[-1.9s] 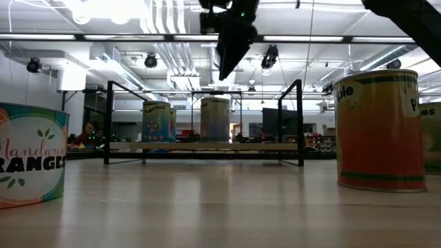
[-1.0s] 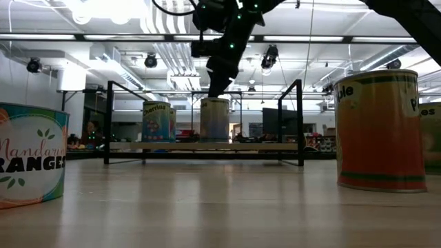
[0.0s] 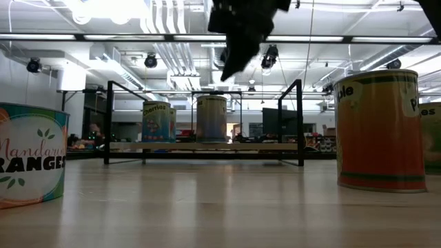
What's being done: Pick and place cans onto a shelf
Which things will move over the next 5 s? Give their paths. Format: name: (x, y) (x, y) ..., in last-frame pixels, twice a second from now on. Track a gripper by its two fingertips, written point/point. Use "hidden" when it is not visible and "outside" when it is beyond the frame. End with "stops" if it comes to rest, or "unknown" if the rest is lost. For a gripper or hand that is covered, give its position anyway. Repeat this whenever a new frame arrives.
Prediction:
yellow peaches can: (212, 119) (210, 119) (205, 120) (201, 120) (198, 120) (194, 121) (191, 122) (197, 123) stops
robot's right gripper: (223, 83)/(223, 83) (229, 105)/(229, 105) (230, 105)/(230, 105) (217, 100)/(217, 100) (193, 83)/(193, 83) (193, 104)/(193, 104) (192, 108)/(192, 108) (193, 106)/(193, 106) (194, 98)/(194, 98) (204, 107)/(204, 107) (214, 113)/(214, 113)

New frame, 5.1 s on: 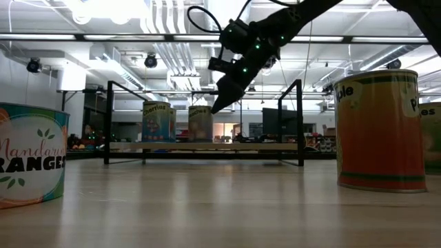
yellow peaches can: (201, 124) (195, 124) (191, 125) stops
robot's left gripper: outside outside outside outside outside outside outside outside outside (117, 42)/(117, 42) (33, 52)/(21, 40)
robot's right gripper: (212, 111)/(212, 111) (208, 108)/(208, 108) (206, 113)/(206, 113) (201, 114)/(201, 114) (192, 114)/(192, 114) (194, 115)/(194, 115) (201, 96)/(201, 96) (239, 60)/(239, 60) (271, 11)/(271, 11) (273, 6)/(273, 6) (276, 11)/(276, 11)

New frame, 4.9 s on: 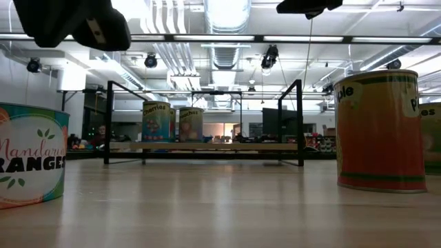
mandarin oranges can: (15, 155) (15, 155) (15, 155) (16, 155) (17, 154) (18, 154) (44, 119) (130, 72) (202, 71) (224, 97) (230, 125)
robot's left gripper: (43, 45)/(39, 40) (55, 82)/outside (53, 103)/outside (53, 103)/outside (49, 123)/outside (51, 140)/outside (50, 130)/outside (150, 66)/(133, 47) (204, 68)/(207, 60) (226, 103)/(232, 101) (230, 117)/(232, 118)
robot's right gripper: (276, 10)/(276, 10) (276, 11)/(276, 11) (275, 10)/(275, 10) (273, 5)/(273, 5) (273, 4)/(273, 4) (273, 4)/(273, 4) (275, 7)/(275, 7) (291, 12)/(291, 12) (306, 4)/(306, 4) stops

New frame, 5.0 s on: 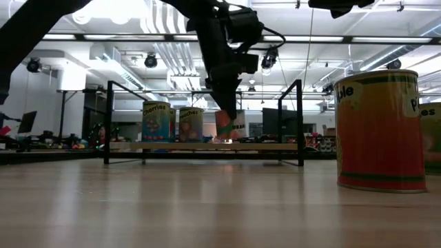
robot's left gripper: (230, 117)/(232, 118) (230, 117)/(232, 118) (236, 92)/(237, 90) (220, 118)/(219, 119) (217, 121)/(217, 121) (231, 106)/(231, 106) (235, 112)/(235, 112) (230, 122)/(230, 122) (235, 122)/(235, 122) (238, 104)/(238, 104) (246, 16)/(246, 16)

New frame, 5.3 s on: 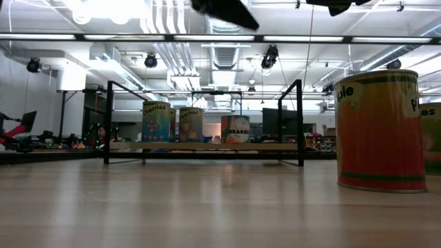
robot's left gripper: (257, 28)/(257, 28) (250, 113)/(250, 113) (245, 121)/(245, 121) (238, 123)/(238, 123) (239, 118)/(239, 118) outside outside outside outside stops
robot's right gripper: (304, 0)/(304, 0) (304, 1)/(304, 1) (304, 2)/(304, 2) (304, 2)/(304, 2) (304, 2)/(304, 2) (308, 20)/(308, 20) (380, 83)/(380, 83) (370, 96)/(370, 96) (359, 104)/(372, 105) (356, 118)/(374, 114) (357, 125)/(373, 121)

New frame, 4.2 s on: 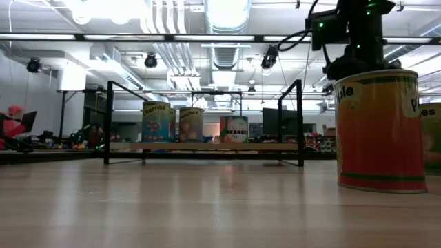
white mixed fruit can: hidden hidden hidden hidden (331, 76) (303, 51) (266, 52) (264, 86) (268, 105) (267, 114) (266, 123)
robot's right gripper: (358, 112)/(375, 110) (355, 119)/(372, 116) (359, 131)/(375, 127) (362, 132)/(374, 130) (348, 95)/(361, 92) (297, 35)/(309, 39) (269, 46)/(272, 52) (265, 81)/(265, 83) (271, 99)/(269, 100) (270, 110)/(269, 110) (270, 110)/(269, 109)

